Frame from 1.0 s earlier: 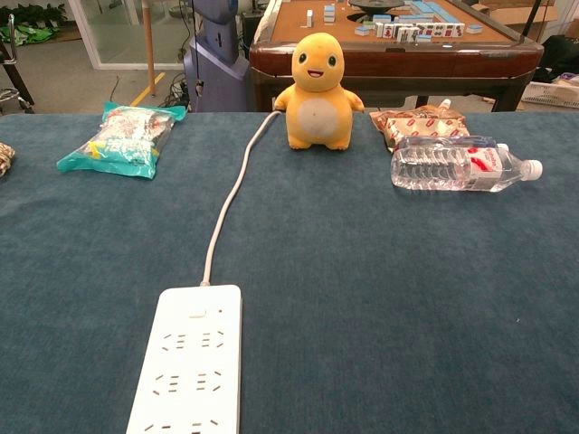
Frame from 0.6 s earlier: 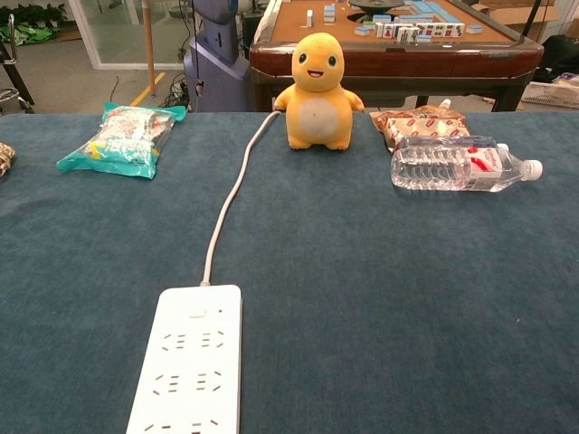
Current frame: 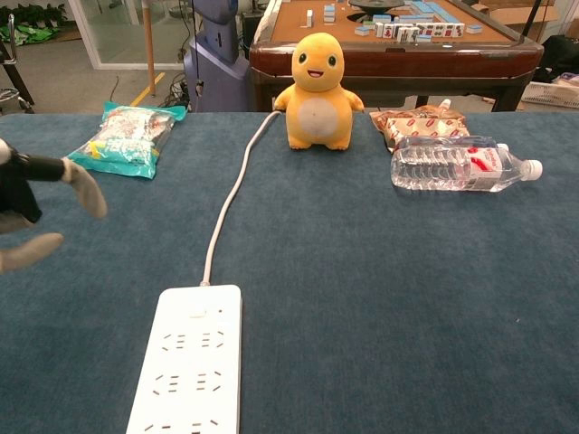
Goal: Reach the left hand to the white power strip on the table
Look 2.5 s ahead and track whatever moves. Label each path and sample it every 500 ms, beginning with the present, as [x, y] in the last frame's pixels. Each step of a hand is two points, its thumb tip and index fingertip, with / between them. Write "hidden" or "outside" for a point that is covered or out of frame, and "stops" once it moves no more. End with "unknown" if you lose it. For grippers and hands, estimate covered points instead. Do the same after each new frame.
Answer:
silver five-fingered robot hand: [61, 238]/[102, 216] [130, 317]/[183, 301] [152, 326]/[205, 309] [152, 329]/[202, 314] [147, 333]/[201, 316] [140, 313]/[189, 294]

